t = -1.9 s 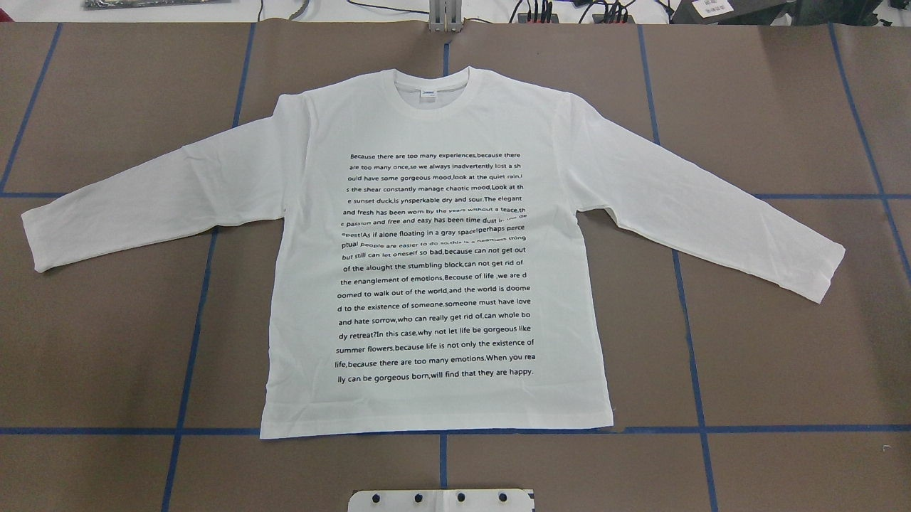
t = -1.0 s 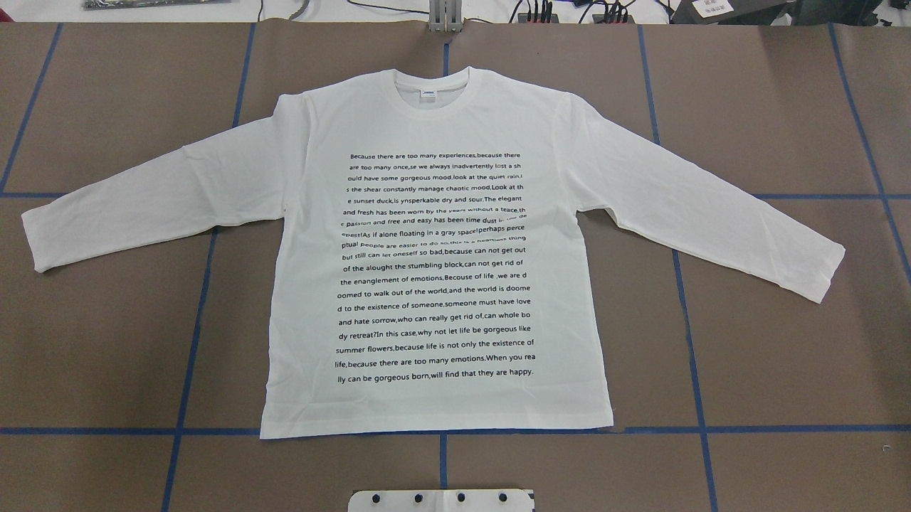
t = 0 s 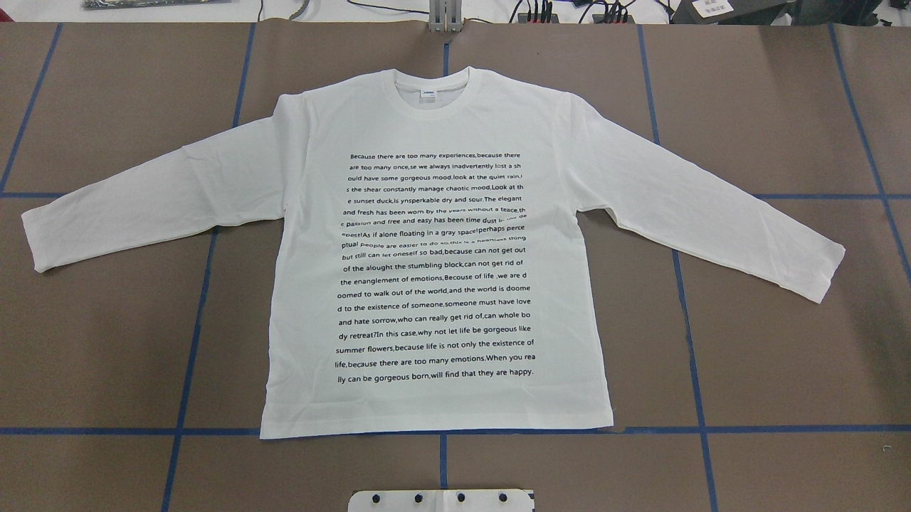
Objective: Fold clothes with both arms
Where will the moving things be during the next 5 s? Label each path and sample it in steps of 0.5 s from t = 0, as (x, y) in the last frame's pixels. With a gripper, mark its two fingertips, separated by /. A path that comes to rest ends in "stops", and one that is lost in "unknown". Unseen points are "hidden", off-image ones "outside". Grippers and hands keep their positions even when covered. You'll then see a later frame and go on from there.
robot's right gripper: outside (888, 201)/outside (852, 207)/(902, 205) (839, 235)/(883, 228) (820, 253)/(863, 242) (817, 261)/(859, 250) (818, 267)/(856, 258) (817, 270)/(847, 263) (817, 266)/(831, 263) (812, 256)/(814, 255) (801, 227)/(802, 227)

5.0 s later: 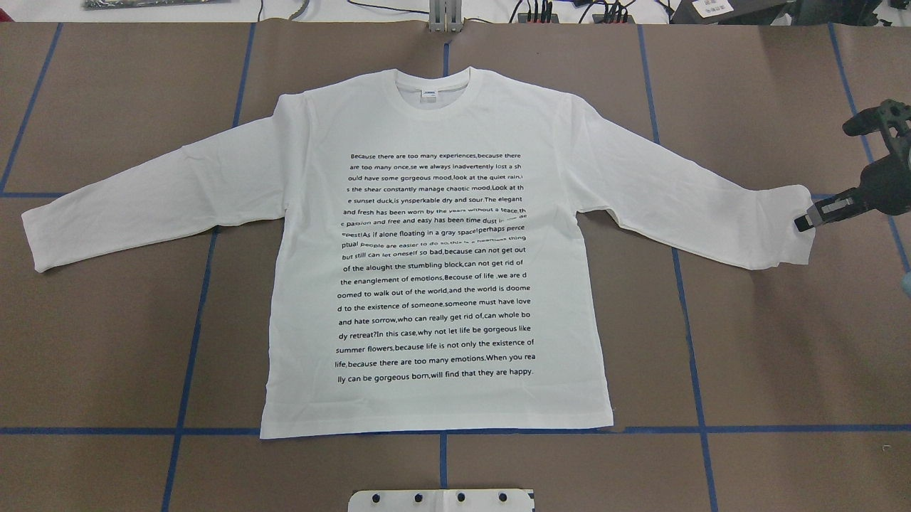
white long-sleeve printed shirt: (433, 243) (427, 243) (418, 245) (411, 246) (405, 248) (398, 249) stops
robot's right gripper: (799, 224)/(800, 224) (748, 177)/(750, 177) (630, 152)/(632, 153) (552, 136)/(553, 137) (475, 98)/(477, 99) (386, 131)/(388, 131) (362, 175)/(364, 175) (332, 188)/(334, 188) (287, 189)/(317, 185) (276, 193)/(333, 188) (365, 180)/(423, 179)

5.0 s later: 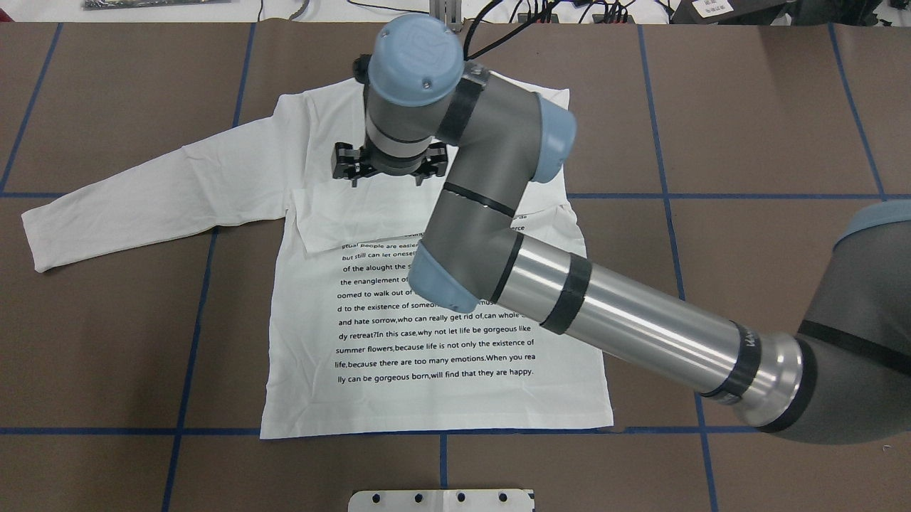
robot's left gripper: outside outside outside outside/(4, 224) outside/(37, 237) (3, 228)/(56, 228) (6, 230)/(56, 228) (6, 235)/(51, 232) (7, 237)/(50, 233) stops
robot's right gripper: (379, 177)/(437, 176) (537, 147)/(592, 142) (656, 158)/(709, 148) (721, 177)/(773, 163) (732, 189)/(784, 176) stops

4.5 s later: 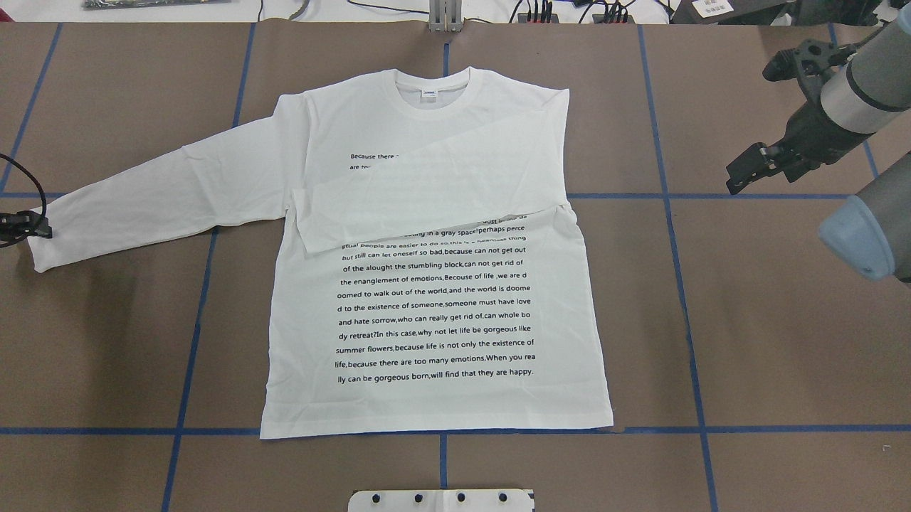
white long-sleeve printed shirt: (397, 250) (397, 250) (397, 250) (397, 250) (397, 250) (397, 250) (400, 250) (413, 252) (419, 252) (431, 255) (434, 257)
robot's left gripper: (14, 236)/(48, 233) (14, 236)/(49, 233) (17, 236)/(49, 234) (22, 237)/(49, 235) (28, 237)/(50, 235) (47, 230)/(49, 230) (73, 213)/(74, 213) (154, 146)/(155, 145) (234, 95)/(235, 95) (323, 35)/(324, 35) (361, 11)/(363, 10)
robot's right gripper: (731, 189)/(785, 177) (732, 189)/(785, 177) (733, 189)/(786, 178) (733, 189)/(787, 177) (735, 189)/(788, 178) (739, 185)/(793, 174) (745, 189)/(800, 177) (768, 209)/(823, 198) (773, 213)/(828, 203) (775, 213)/(831, 202) (780, 216)/(837, 205)

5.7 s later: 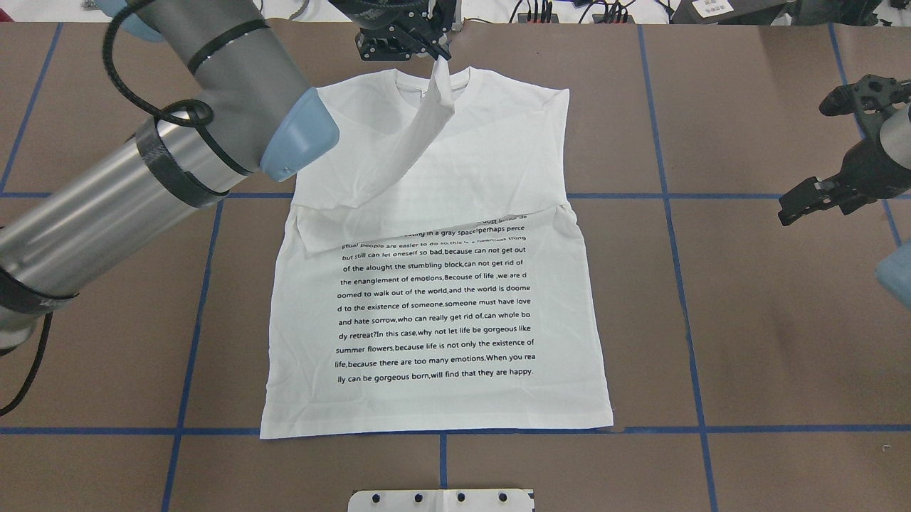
robot's left gripper: (442, 56)/(444, 55) (498, 108)/(499, 107) (532, 164)/(533, 163) (537, 187)/(538, 186) (548, 187)/(551, 185) (535, 196)/(575, 168) (471, 215)/(519, 183) (396, 233)/(449, 210) (338, 252)/(394, 233) (328, 260)/(385, 242) (331, 264)/(387, 247)
robot's right gripper: (784, 219)/(840, 209) (785, 222)/(842, 211) (784, 222)/(840, 212) (780, 219)/(836, 209) (775, 215)/(832, 206) (774, 214)/(831, 206) (749, 216)/(805, 213) (678, 273)/(732, 272) (617, 349)/(672, 349) (587, 389)/(641, 386) (571, 398)/(624, 394)

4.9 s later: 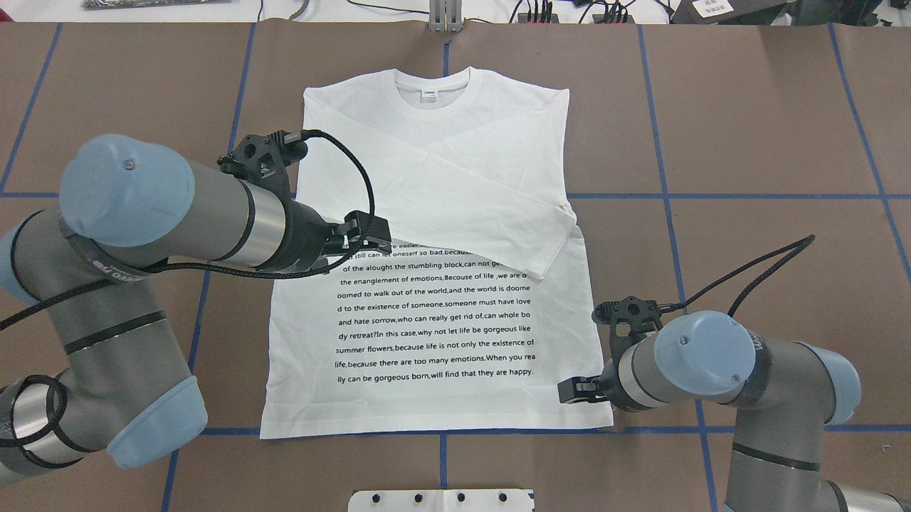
robot's left gripper: (330, 264)/(387, 246) (332, 264)/(389, 246) (333, 264)/(389, 246) (333, 264)/(390, 247) (333, 265)/(389, 247) (335, 264)/(391, 246) (335, 264)/(392, 246) (333, 263)/(390, 245) (279, 291)/(335, 274) (239, 362)/(295, 349) (248, 404)/(302, 389)
robot's right gripper: (572, 396)/(625, 392) (575, 405)/(628, 401) (582, 409)/(629, 406) (584, 412)/(628, 410) (581, 417)/(626, 416) (585, 418)/(622, 418) (595, 417)/(610, 418) (598, 417)/(600, 417) (593, 416)/(595, 416) (586, 415)/(588, 415) (583, 415)/(584, 415)

